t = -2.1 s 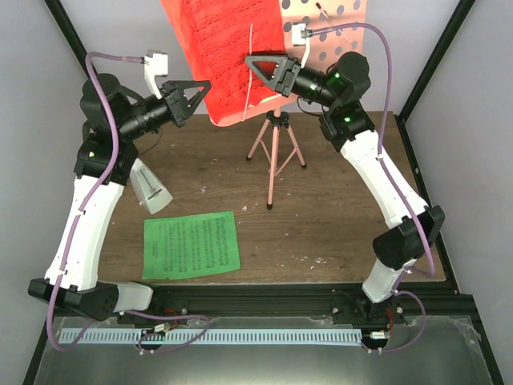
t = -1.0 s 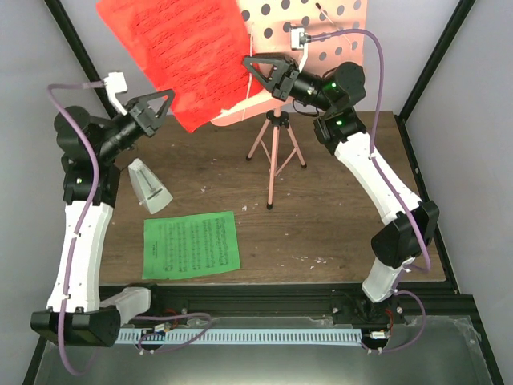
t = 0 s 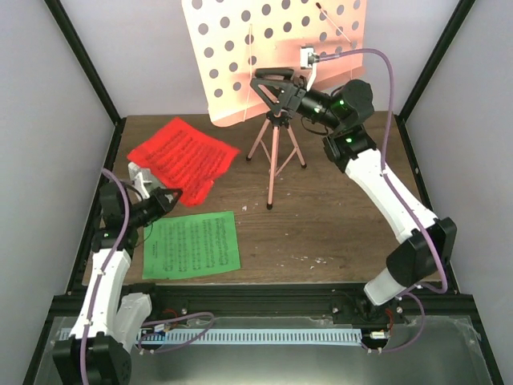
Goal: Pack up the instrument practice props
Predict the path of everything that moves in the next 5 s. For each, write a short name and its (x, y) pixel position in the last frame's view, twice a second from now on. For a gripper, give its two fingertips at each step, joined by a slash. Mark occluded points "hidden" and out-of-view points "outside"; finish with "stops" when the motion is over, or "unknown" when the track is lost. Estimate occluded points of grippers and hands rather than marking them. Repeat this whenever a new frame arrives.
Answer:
red sheet music: (183, 160) (193, 193) (200, 202) stops
robot's left gripper: (181, 191)/(181, 191) (186, 210)/(187, 210) (180, 218)/(190, 208) (152, 188)/(170, 178) (148, 148)/(171, 146) (151, 157)/(175, 157) stops
robot's right gripper: (252, 82)/(256, 73) (267, 102)/(279, 85) (282, 119)/(303, 103) (295, 140)/(319, 136) (299, 142)/(313, 153) (293, 126)/(297, 141) (286, 115)/(287, 126) (285, 118)/(286, 126) (285, 119)/(286, 125) (283, 117)/(288, 124) (285, 113)/(289, 127)

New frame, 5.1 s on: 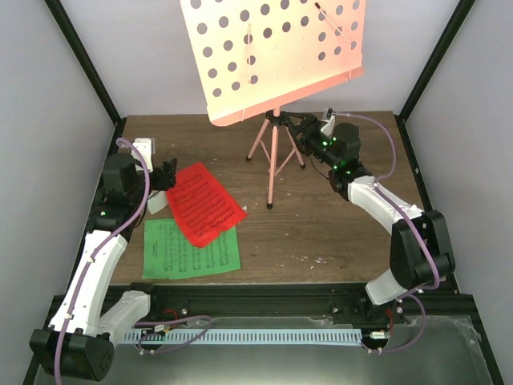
robot's right gripper: (286, 115)/(289, 127) (285, 117)/(287, 126) (283, 119)/(284, 126) (283, 116)/(284, 128) (285, 119)/(285, 125) (286, 120)/(286, 122) (282, 122)/(284, 128) (284, 124)/(285, 127) (283, 126)/(285, 126) (284, 128)/(287, 125) (282, 145)/(303, 125)

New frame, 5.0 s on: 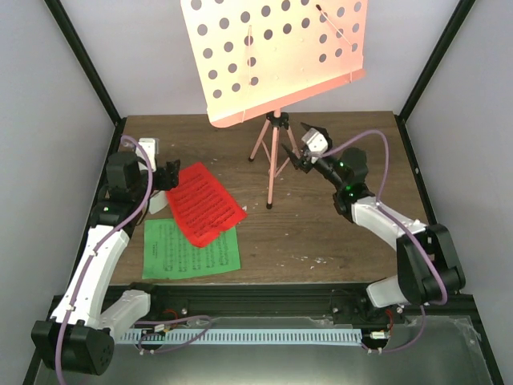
robot's right gripper: (282, 144)/(301, 124) (287, 135)/(298, 137) (287, 121)/(287, 135) (286, 120)/(286, 131) (285, 120)/(286, 127) (285, 121)/(287, 125) (283, 119)/(289, 125) (287, 117)/(289, 126) (287, 120)/(287, 123) stops

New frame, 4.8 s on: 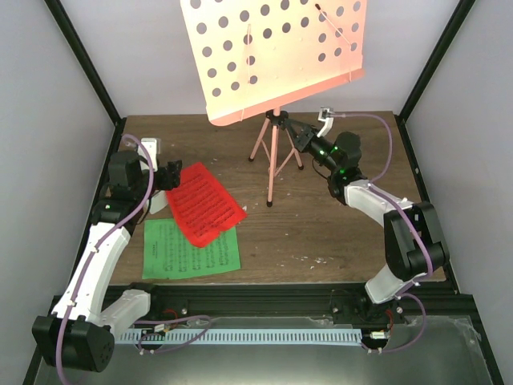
pink music stand: (273, 75) (272, 75) (272, 75) (273, 75) (273, 75) (272, 75) (272, 75) (282, 82) (294, 91) (300, 105) (303, 119)
robot's left gripper: (159, 161)/(181, 162) (159, 161)/(181, 162) (160, 161)/(182, 162) (160, 161)/(183, 162) (161, 162)/(183, 163) (164, 162)/(185, 163) (176, 164)/(194, 166) (195, 169)/(208, 172) (261, 181)/(272, 189) (264, 197)/(278, 215) (273, 199)/(284, 220)
robot's right gripper: (286, 121)/(288, 122) (282, 125)/(286, 122) (294, 143)/(303, 136) (294, 122)/(299, 115) (284, 111)/(287, 105) (275, 106)/(277, 99) (272, 102)/(273, 94) (272, 102)/(272, 98) (282, 124)/(282, 119) (289, 153)/(289, 148) (290, 165)/(291, 159)

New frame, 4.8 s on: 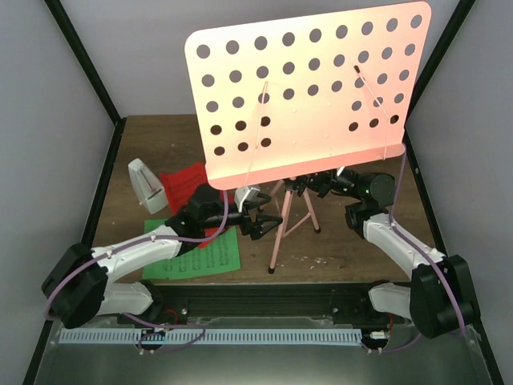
pink music stand: (303, 115) (303, 125) (303, 128) (303, 128) (304, 128) (304, 128) (303, 127) (304, 125) (306, 121) (309, 117) (306, 115)
robot's left gripper: (271, 199)/(282, 220) (275, 194)/(286, 217) (282, 197)/(291, 221) (275, 187)/(291, 215) (283, 180)/(299, 210) (288, 186)/(297, 205) (289, 183)/(301, 208) (297, 190)/(304, 205) (296, 190)/(304, 207) (297, 189)/(307, 210) (299, 196)/(306, 209)
robot's right gripper: (290, 162)/(290, 157) (290, 170)/(291, 164) (291, 172)/(291, 166) (291, 172)/(291, 166) (291, 172)/(292, 166) (291, 172)/(292, 166) (291, 173)/(292, 167) (292, 173)/(293, 168) (292, 174)/(293, 169) (292, 174)/(293, 169) (292, 167)/(293, 163)

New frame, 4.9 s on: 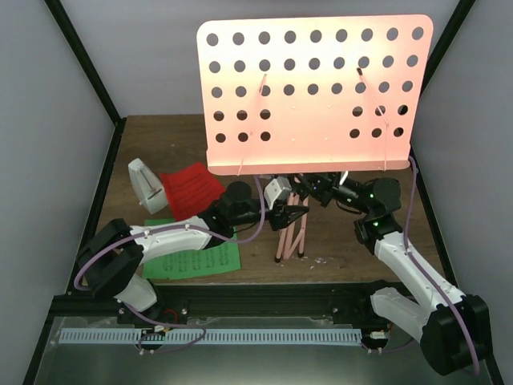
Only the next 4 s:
pink music stand: (311, 113) (287, 122) (272, 139) (268, 160) (269, 174) (269, 177) (275, 177) (273, 177) (266, 177)
robot's left gripper: (301, 195)/(308, 208) (288, 198)/(296, 205) (272, 215)/(282, 216) (267, 222)/(277, 222) (265, 223)/(276, 222) (260, 221)/(272, 221) (260, 221)/(272, 221) (254, 217)/(266, 218) (251, 213)/(264, 214)
robot's right gripper: (294, 169)/(296, 165) (278, 158)/(279, 155) (266, 171)/(268, 171) (264, 181)/(266, 182) (266, 184)/(269, 185) (266, 184)/(273, 186) (268, 185)/(280, 188) (284, 183)/(298, 187) (291, 176)/(307, 178)

